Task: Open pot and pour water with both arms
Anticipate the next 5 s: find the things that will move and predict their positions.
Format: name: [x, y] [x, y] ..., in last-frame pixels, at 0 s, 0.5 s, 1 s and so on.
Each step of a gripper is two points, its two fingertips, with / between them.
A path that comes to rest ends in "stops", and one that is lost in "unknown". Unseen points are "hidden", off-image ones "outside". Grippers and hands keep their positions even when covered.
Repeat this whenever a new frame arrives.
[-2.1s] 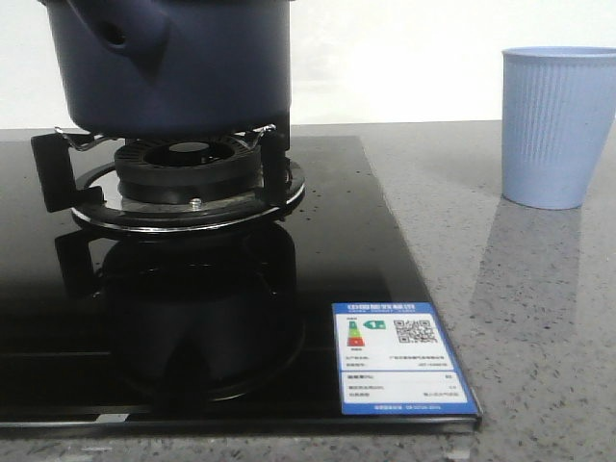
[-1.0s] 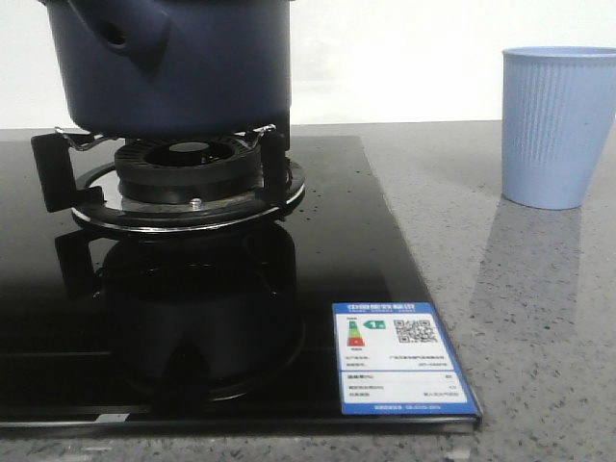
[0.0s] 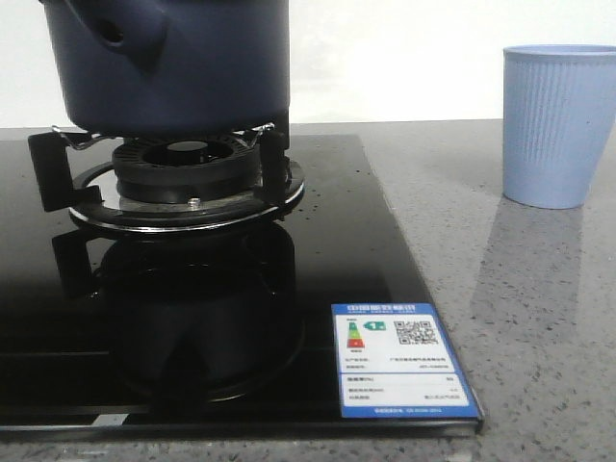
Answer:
right gripper: outside outside outside outside outside outside outside outside [529, 54]/[612, 54] [535, 93]/[614, 96] [521, 94]/[608, 98]

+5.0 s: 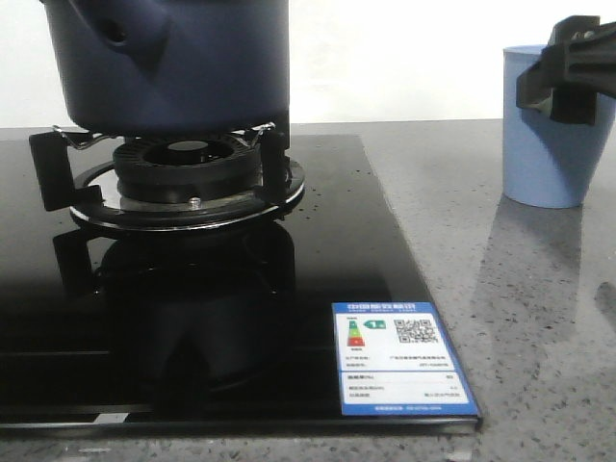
light blue ribbed cup: [555, 124] [558, 121] [538, 95] [514, 58] hidden hidden hidden hidden hidden hidden hidden
right gripper: [521, 94]/[608, 98] [507, 99]/[604, 104] [487, 89]/[582, 92] [467, 54]/[560, 58] outside outside outside outside outside outside outside

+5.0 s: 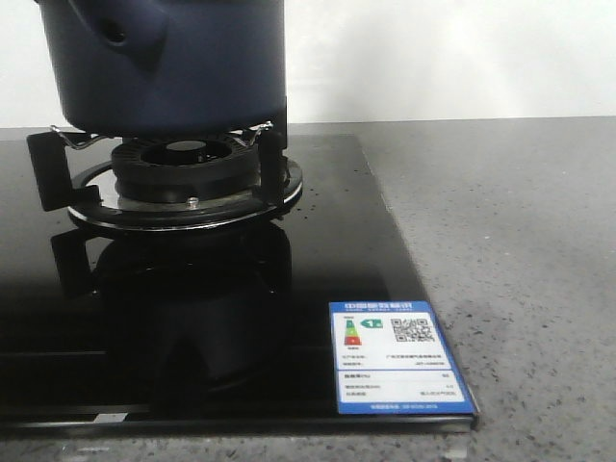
light blue ribbed cup: hidden [556, 85] [555, 119] stops

